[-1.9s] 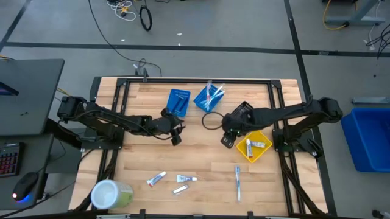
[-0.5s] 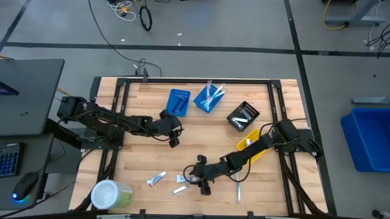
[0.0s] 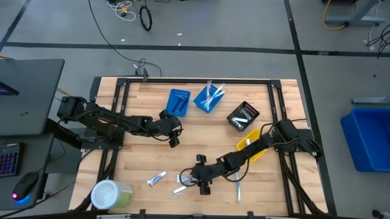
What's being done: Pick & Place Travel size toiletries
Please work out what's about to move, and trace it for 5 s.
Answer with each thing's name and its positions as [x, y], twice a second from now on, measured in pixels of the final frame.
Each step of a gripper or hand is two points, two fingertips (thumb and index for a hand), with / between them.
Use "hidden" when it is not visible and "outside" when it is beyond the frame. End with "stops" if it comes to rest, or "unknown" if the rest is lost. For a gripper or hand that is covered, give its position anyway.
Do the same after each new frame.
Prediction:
white and blue toothpaste tube: [186, 179] [188, 178] [190, 177] [226, 151] hidden hidden hidden [256, 151] hidden hidden hidden
wrapped toothbrush: [238, 183] [238, 183] [238, 183] [238, 183] [238, 183] [238, 183] [238, 183] [238, 183] [237, 183] [235, 181] [228, 174]
robot's left gripper: [181, 125]/[183, 129] [181, 125]/[183, 129] [181, 125]/[183, 129] [181, 125]/[183, 129] [181, 125]/[183, 129] [183, 123]/[185, 127] [186, 118]/[188, 122] [187, 131]/[188, 136] stops
robot's right gripper: [191, 181]/[190, 174] [193, 182]/[192, 177] [195, 178]/[195, 176] [232, 153]/[232, 150] [259, 149]/[260, 146] [259, 150]/[261, 145] [235, 149]/[238, 142] [225, 155]/[226, 149] [239, 184]/[244, 181] [233, 179]/[237, 176] [226, 174]/[226, 174]

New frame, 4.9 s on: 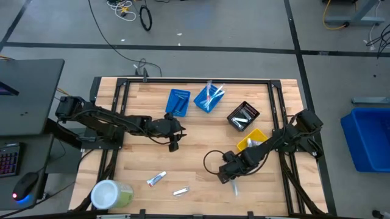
wrapped toothbrush: [233, 179] [213, 149] [211, 99] [211, 96] [211, 94] stops
robot's left gripper: [186, 129]/[186, 134] [187, 125]/[188, 130] [188, 124]/[189, 129] [188, 125]/[189, 129] [187, 125]/[189, 129] [188, 126]/[189, 131] [188, 135]/[188, 140] [185, 150]/[185, 155] [177, 161]/[178, 166] [174, 163]/[174, 168] [173, 162]/[174, 168]
robot's right gripper: [230, 175]/[230, 175] [208, 137]/[208, 137] [210, 95]/[211, 95] [208, 90]/[209, 90] [207, 92]/[210, 92] [209, 102]/[214, 100] [201, 125]/[204, 122] [194, 149]/[194, 145] [189, 179]/[188, 173] [184, 195]/[182, 187] [184, 187]/[184, 185]

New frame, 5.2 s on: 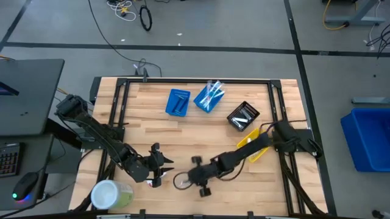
silver nail clipper: [186, 181] hidden hidden hidden hidden hidden [243, 118] stops
red-marked white toothpaste tube: [157, 178] [157, 178] [157, 178] [157, 178] [157, 178] [157, 177] [162, 174] [171, 169] [179, 165] [181, 164] [192, 162]
robot's left gripper: [173, 162]/[174, 168] [173, 162]/[174, 168] [173, 162]/[174, 168] [170, 170]/[171, 176] [159, 168]/[160, 176] [159, 171]/[160, 180] [168, 173]/[168, 174] [179, 168]/[179, 170] [182, 164]/[183, 166] [183, 163]/[183, 165] [182, 160]/[183, 166]
robot's right gripper: [189, 183]/[189, 181] [228, 119]/[229, 117] [245, 117]/[247, 116] [240, 118]/[244, 114] [221, 121]/[226, 117] [196, 134]/[198, 127] [189, 162]/[188, 154] [186, 167]/[185, 158] [186, 166]/[185, 159] [186, 164]/[186, 162] [193, 162]/[193, 160]

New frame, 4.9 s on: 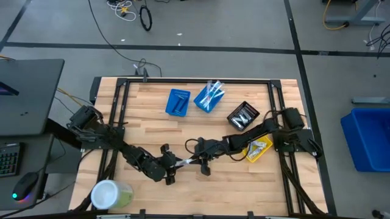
red-marked white toothpaste tube: [184, 162] [224, 162] [252, 149] stops
human hand: outside outside outside outside outside outside outside [9, 178]/[17, 180] [19, 178]/[27, 182] [23, 179]/[31, 184] [23, 179]/[31, 184]
robot's left gripper: [182, 160]/[183, 166] [182, 160]/[183, 166] [184, 154]/[186, 160] [188, 150]/[190, 156] [184, 133]/[186, 140] [148, 111]/[149, 119] [147, 109]/[148, 116] [149, 108]/[151, 114] [151, 108]/[152, 114] [152, 110]/[153, 116] [154, 114]/[154, 120]
robot's right gripper: [189, 163]/[189, 161] [224, 162]/[224, 160] [257, 150]/[257, 148] [256, 148]/[257, 144] [250, 145]/[250, 140] [258, 133]/[257, 129] [254, 130]/[253, 127] [252, 131]/[252, 128] [248, 128]/[248, 125] [245, 131]/[245, 129] [245, 131]/[245, 129]

